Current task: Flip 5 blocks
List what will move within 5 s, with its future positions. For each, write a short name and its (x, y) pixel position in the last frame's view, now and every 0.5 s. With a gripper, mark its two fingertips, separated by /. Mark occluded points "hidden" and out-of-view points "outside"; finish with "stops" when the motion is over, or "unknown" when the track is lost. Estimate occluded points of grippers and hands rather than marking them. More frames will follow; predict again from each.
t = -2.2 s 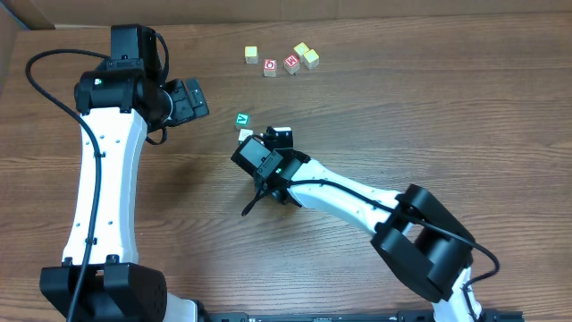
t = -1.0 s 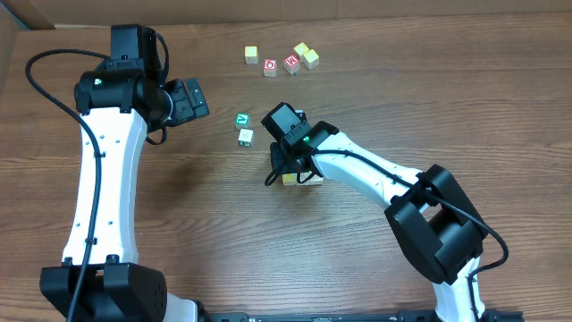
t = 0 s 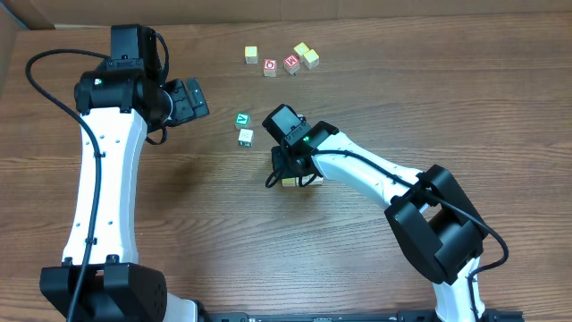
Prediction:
robot's left gripper: (154, 124)/(199, 105) (154, 124)/(199, 105) (154, 124)/(199, 105) (154, 124)/(199, 105) (154, 124)/(199, 105) (154, 124)/(199, 105) (154, 124)/(199, 105) (154, 124)/(199, 105) (154, 124)/(199, 105) (154, 124)/(199, 105) (154, 109)/(198, 90)
robot's right gripper: (290, 167)/(290, 167) (274, 155)/(275, 155) (263, 178)/(263, 178) (272, 179)/(273, 179) (279, 183)/(279, 183) (281, 182)/(282, 182) (278, 156)/(280, 156) (343, 129)/(364, 132) (399, 129)/(438, 143) (402, 114)/(439, 129) (402, 114)/(439, 129)

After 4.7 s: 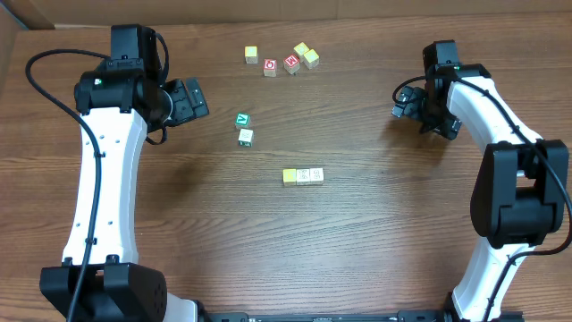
robot's left gripper: (154, 124)/(199, 105) (174, 110)/(213, 91) (233, 131)/(260, 125) (234, 134)/(255, 132) (234, 133)/(253, 133) (238, 135)/(253, 135) (238, 135)/(253, 136) (241, 139)/(249, 140) (237, 142)/(243, 143) (229, 150)/(239, 148) (249, 170)/(257, 169)

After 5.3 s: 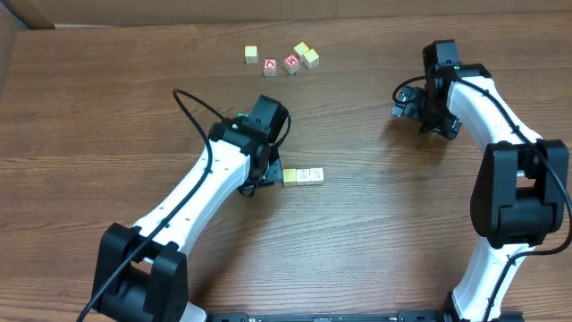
white and green picture block: hidden hidden hidden hidden (264, 183) (264, 183) (264, 183) (270, 181) (275, 180) stops
robot's left gripper: (255, 180)/(261, 178) (257, 181)/(265, 179) (260, 178)/(269, 176) (257, 182)/(274, 179) (249, 176)/(264, 174) (249, 179)/(249, 179) (250, 188)/(250, 188) (254, 183)/(254, 183) (263, 178)/(263, 178) (263, 173)/(264, 173) (259, 173)/(260, 173)

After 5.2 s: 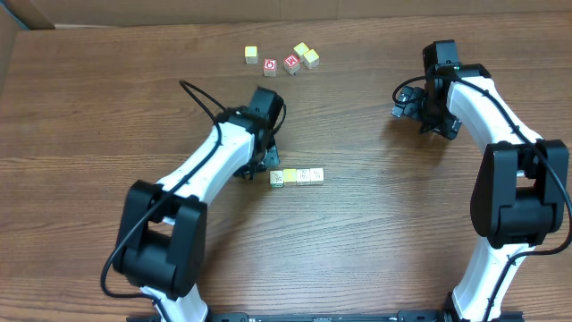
robot's left gripper: (254, 165)/(254, 165) (269, 191)/(270, 191) (276, 200)/(276, 200) (276, 194)/(276, 194) (276, 191)/(276, 191) (273, 195)/(273, 195) (276, 155)/(276, 155) (274, 159)/(274, 159) (274, 163)/(274, 163) (275, 167)/(275, 167) (268, 162)/(268, 162)

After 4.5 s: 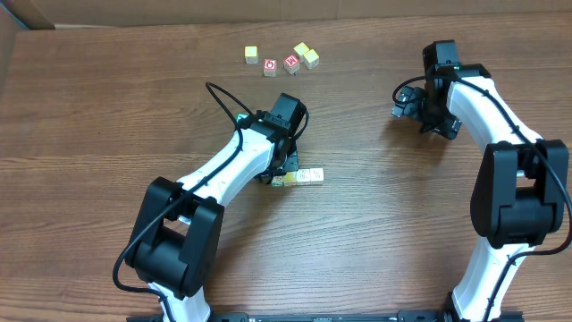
robot's left gripper: (275, 167)/(275, 167) (268, 162)/(268, 162) (255, 178)/(256, 178) (261, 179)/(261, 179) (264, 175)/(264, 175) (265, 173)/(265, 173) (265, 173)/(265, 173) (235, 124)/(260, 118) (224, 106)/(248, 105) (233, 120)/(251, 123) (237, 118)/(250, 120)

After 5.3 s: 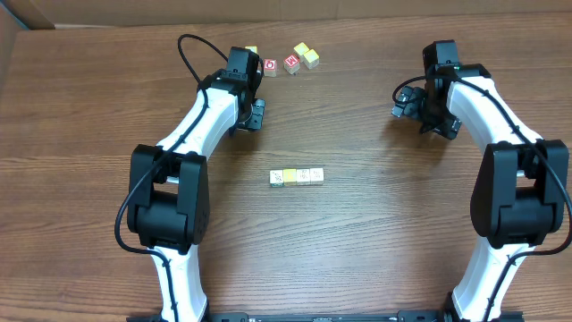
robot's left gripper: (237, 118)/(250, 120) (237, 116)/(251, 119) (234, 118)/(247, 120) (237, 121)/(248, 122) (238, 125)/(245, 126) (230, 136)/(237, 135) (244, 165)/(251, 163) (244, 183)/(253, 181) (246, 186)/(253, 185) (246, 184)/(259, 181) (244, 171)/(257, 168)

